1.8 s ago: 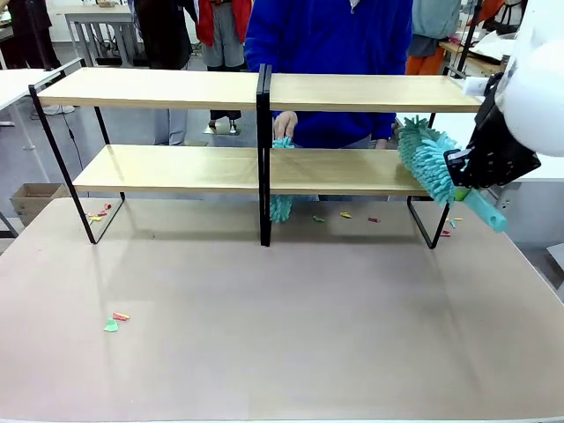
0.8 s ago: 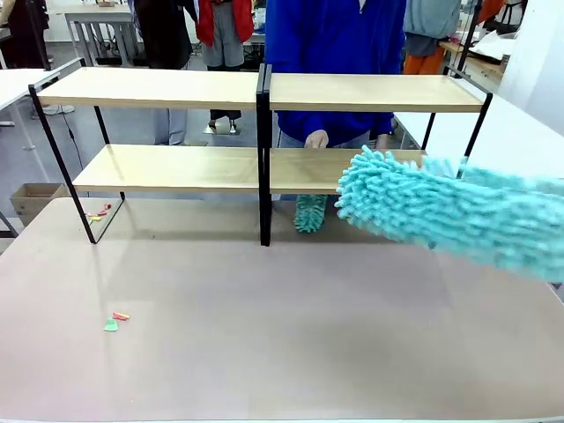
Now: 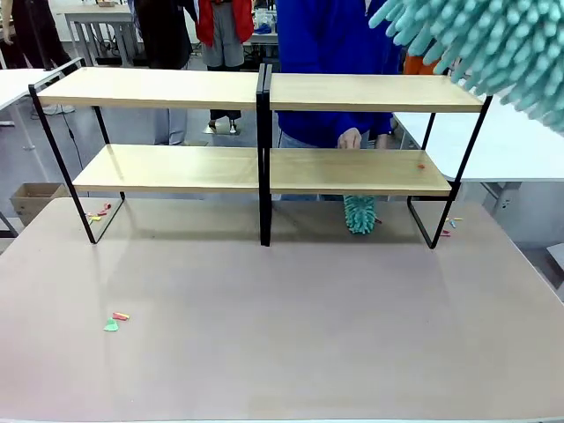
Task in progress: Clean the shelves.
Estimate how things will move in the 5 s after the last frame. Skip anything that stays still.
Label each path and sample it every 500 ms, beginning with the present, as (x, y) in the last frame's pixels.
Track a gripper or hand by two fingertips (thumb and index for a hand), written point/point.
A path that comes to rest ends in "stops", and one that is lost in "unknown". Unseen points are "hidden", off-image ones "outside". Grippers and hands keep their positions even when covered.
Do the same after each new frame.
teal microfiber duster: (493, 48) (471, 75) (427, 167) (417, 178) (405, 186) (402, 171) (411, 174) (450, 174) (460, 178) (450, 182) (450, 182)
teal microfiber duster: (357, 191) (389, 193) (405, 192) hidden (318, 185) (307, 191) (369, 188) (394, 185) (376, 174) (277, 191) hidden
green paper scrap: (376, 219) hidden hidden hidden hidden (461, 215) stops
yellow paper scrap: hidden hidden hidden hidden hidden (412, 217) (412, 217) hidden (442, 216) stops
red paper scrap: (378, 221) hidden hidden hidden hidden hidden hidden hidden (441, 218) stops
hand on the left: (358, 147)/(351, 152) (382, 148)/(374, 152) outside (363, 134)/(356, 138) (330, 141)/(321, 144) (324, 146)/(316, 151) (362, 140)/(354, 144) (373, 141)/(367, 147) (352, 137)/(346, 145) outside outside
robot's right gripper: outside outside (560, 215)/(562, 217) (527, 218)/(528, 219) (474, 223)/(472, 224) (455, 196)/(452, 197) (454, 201)/(449, 202) (501, 198)/(495, 200) (501, 204)/(494, 206) (490, 210)/(483, 212) (488, 208)/(482, 210)

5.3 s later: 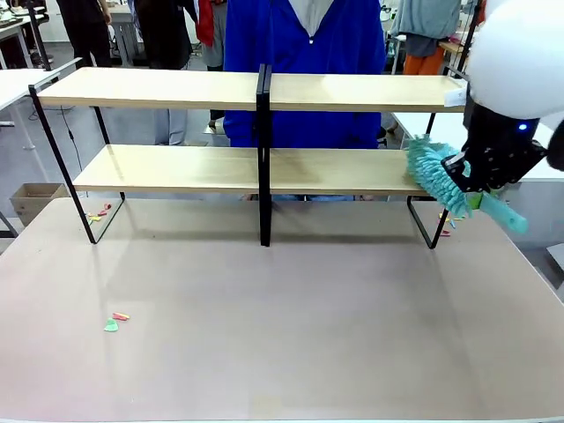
teal microfiber duster: (455, 181) (460, 178) (471, 199) (486, 195) (511, 99) (534, 46) (546, 14) (546, 14) (502, 61) (435, 256) (420, 318)
robot's left gripper: outside outside outside outside outside outside outside outside outside (53, 197)/(64, 229) (69, 211)/(82, 251)
robot's right gripper: (486, 207)/(478, 208) (476, 199)/(467, 198) (482, 204)/(474, 203) outside outside outside outside outside outside outside (519, 356)/(519, 357)

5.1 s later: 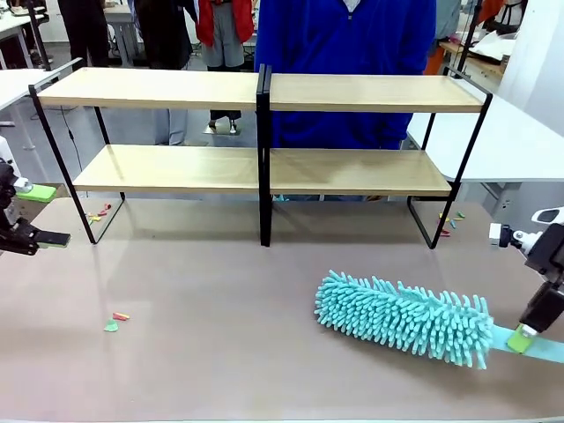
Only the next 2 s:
teal microfiber duster: (420, 322) (421, 307) stops
robot's right gripper: (519, 356)/(519, 356) (515, 294)/(508, 292) (546, 215)/(529, 203) (546, 215)/(541, 188) (551, 213)/(540, 189)

